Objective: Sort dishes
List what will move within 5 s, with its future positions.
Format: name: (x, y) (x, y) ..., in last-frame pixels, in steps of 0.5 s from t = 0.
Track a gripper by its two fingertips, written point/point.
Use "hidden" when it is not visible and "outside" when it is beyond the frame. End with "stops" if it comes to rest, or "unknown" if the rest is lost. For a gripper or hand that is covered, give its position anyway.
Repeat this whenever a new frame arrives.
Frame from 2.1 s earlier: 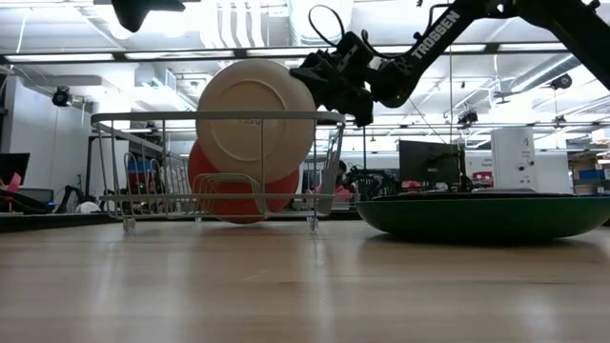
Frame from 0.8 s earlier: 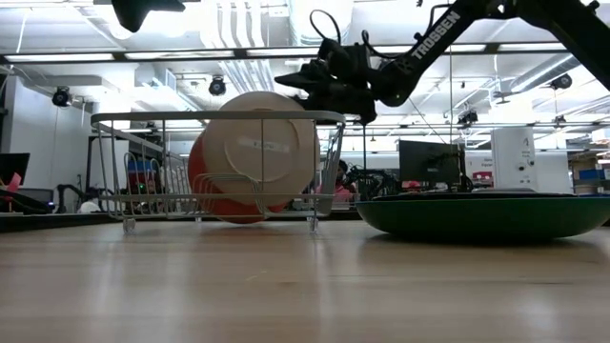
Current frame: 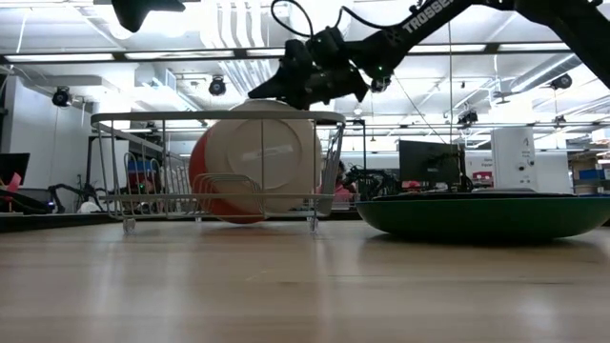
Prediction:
beige plate: (263, 156) (241, 168) stops
robot's left gripper: outside/(185, 8) outside/(185, 8) outside outside outside outside outside outside (439, 98)/(439, 106) (429, 161)/(430, 169) (437, 195)/(439, 204)
robot's right gripper: (249, 94)/(250, 109) (248, 83)/(249, 102) (305, 83)/(307, 97) (377, 120)/(382, 130) (437, 143)/(430, 154) (480, 137)/(461, 148) (539, 173)/(507, 176) (534, 149)/(519, 152) (556, 149)/(548, 156) (569, 180)/(541, 175) (559, 204)/(529, 190)

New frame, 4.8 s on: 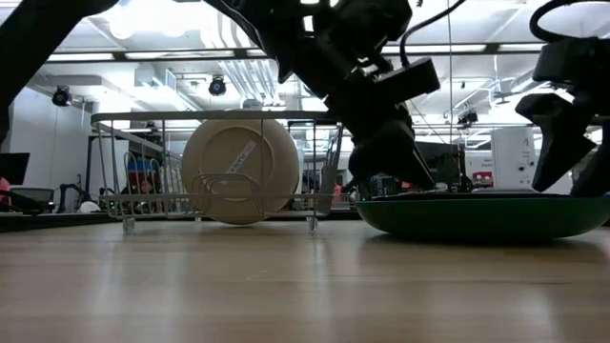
robot's left gripper: (432, 179)/(434, 188) (445, 210)/(446, 219) (467, 205)/(469, 213) (461, 196)/(460, 203) (459, 220)/(458, 228) (469, 231)/(470, 239) (471, 243)/(472, 251) (490, 244)/(491, 253) (490, 214)/(491, 223) (466, 203)/(466, 205) (445, 223)/(445, 223)
robot's right gripper: (570, 201)/(538, 190) (546, 205)/(523, 190) (558, 196)/(541, 188) (562, 157)/(565, 163) (554, 142)/(564, 157) (546, 175)/(562, 182) (545, 178)/(562, 185) (546, 201)/(565, 205) (539, 205)/(556, 210) (539, 198)/(556, 202) (533, 190)/(551, 197)

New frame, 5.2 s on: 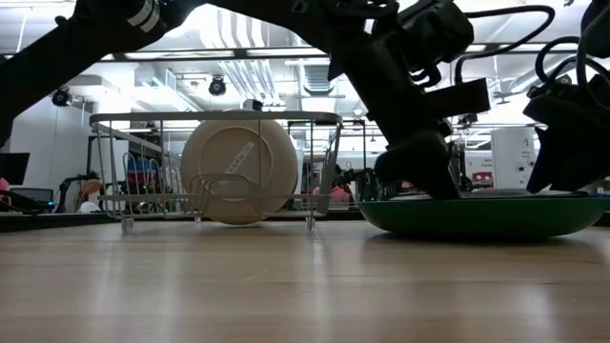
green plate with white flowers: (489, 202) (493, 201) (483, 195) (478, 178) (477, 161) (477, 145) (472, 110) (444, 50) (404, 0) (342, 0) (299, 2)
robot's left gripper: (455, 231)/(455, 231) (473, 243)/(473, 243) (480, 241)/(480, 241) (484, 205)/(484, 205) (480, 138)/(480, 138) (461, 81)/(461, 81) (406, 54)/(406, 54) outside outside outside outside
robot's right gripper: (532, 191)/(550, 197) (526, 198)/(544, 205) (513, 193)/(520, 196) (500, 158)/(500, 158) (488, 122)/(488, 122) (483, 98)/(483, 99) (482, 70)/(482, 70) (464, 10)/(464, 10) outside outside outside

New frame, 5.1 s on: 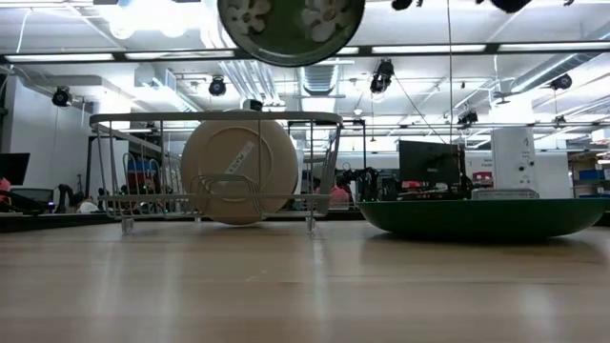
green plate with white flowers: (291, 3) (272, 40) (251, 62) (237, 83) (235, 103) (234, 112) (234, 112) (236, 126) (231, 128) stops
robot's right gripper: outside (313, 4)/(313, 4) (291, 26)/(291, 26) (275, 43)/(275, 43) (272, 62)/(272, 62) (269, 68)/(269, 68) (266, 65)/(266, 65) (266, 84)/(266, 84) (264, 92)/(266, 92) (264, 95)/(266, 95) (263, 104)/(270, 104)

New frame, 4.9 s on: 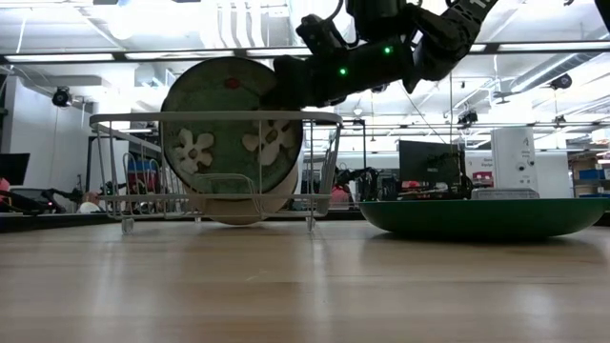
green plate with white flowers: (233, 129) (232, 131) (234, 132) (233, 132) (231, 132) (231, 131) (232, 130) (234, 120) (232, 105) (228, 98) (227, 109)
robot's right gripper: (263, 102)/(270, 102) (263, 111)/(274, 111) (266, 123)/(279, 126) (263, 126)/(278, 130) (258, 115)/(279, 120) (252, 100)/(274, 106) (256, 102)/(269, 107) (260, 96)/(262, 97) (263, 77)/(263, 78) (261, 70)/(262, 70) (265, 86)/(266, 87)

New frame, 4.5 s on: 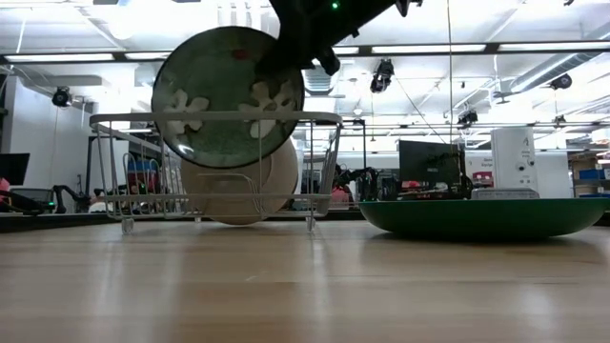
green plate with white flowers: (228, 98) (227, 109) (226, 120) (223, 129) (219, 138) (215, 146) stops
large plain green plate: (486, 218) (486, 218) (486, 218) (486, 218) (486, 218) (486, 218) (486, 218) (486, 218) (486, 218) (505, 220) (524, 223)
robot's left gripper: outside outside outside outside outside outside outside outside outside (378, 20)/(378, 20) (386, 61)/(386, 61)
robot's right gripper: (261, 70)/(262, 70) (265, 86)/(266, 87) (256, 94)/(260, 96) (250, 86)/(258, 89) (273, 85)/(282, 89) (358, 90)/(363, 96) (460, 162)/(467, 164) (490, 174)/(502, 179) (523, 190)/(530, 194) (486, 207)/(487, 210) (525, 225)/(519, 227)

